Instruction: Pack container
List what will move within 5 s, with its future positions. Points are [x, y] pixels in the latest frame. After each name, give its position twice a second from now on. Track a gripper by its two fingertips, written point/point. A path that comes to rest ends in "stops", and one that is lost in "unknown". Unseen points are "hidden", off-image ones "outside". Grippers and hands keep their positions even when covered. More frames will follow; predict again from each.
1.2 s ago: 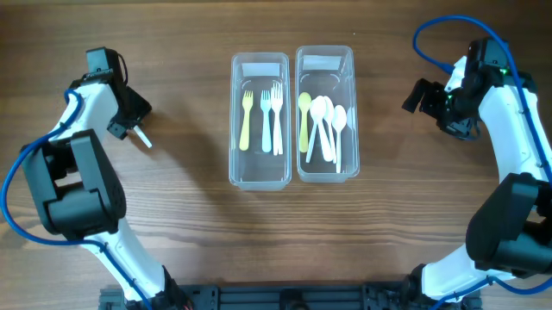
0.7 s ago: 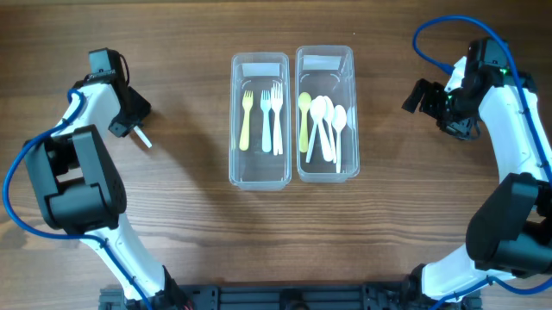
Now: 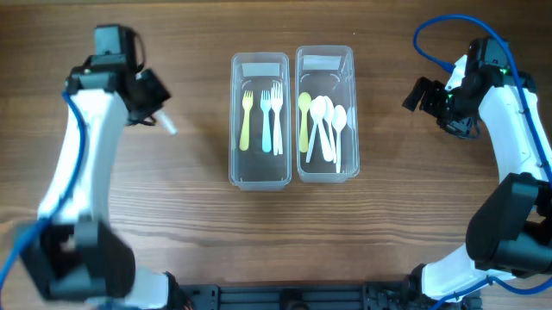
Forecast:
white plastic fork: [153, 107] [270, 123] [278, 146] stops
robot's left gripper: [154, 103]/[155, 102] [264, 108]/[272, 109] [219, 73]/[254, 76] [72, 82]/[135, 68] [65, 103]/[130, 90] stops
robot's right gripper: [405, 104]/[440, 124] [406, 100]/[440, 120] [406, 101]/[438, 118] [476, 27]/[541, 28] [480, 62]/[550, 60] [462, 66]/[523, 67] [443, 110]/[510, 100] [394, 160]/[441, 153] [384, 171]/[424, 168] stops

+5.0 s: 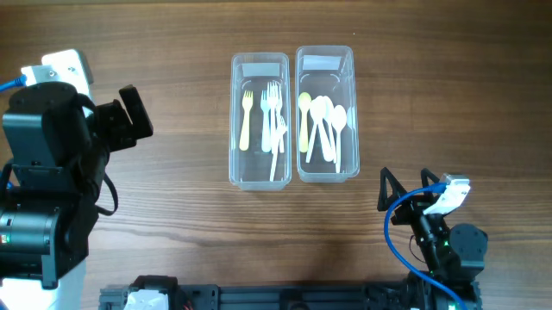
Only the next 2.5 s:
robot's left gripper: [66, 103]/[131, 90] [53, 183]/[121, 172] [127, 161]/[176, 159] [144, 175]/[188, 174] [155, 197]/[196, 194] [155, 197]/[197, 195]

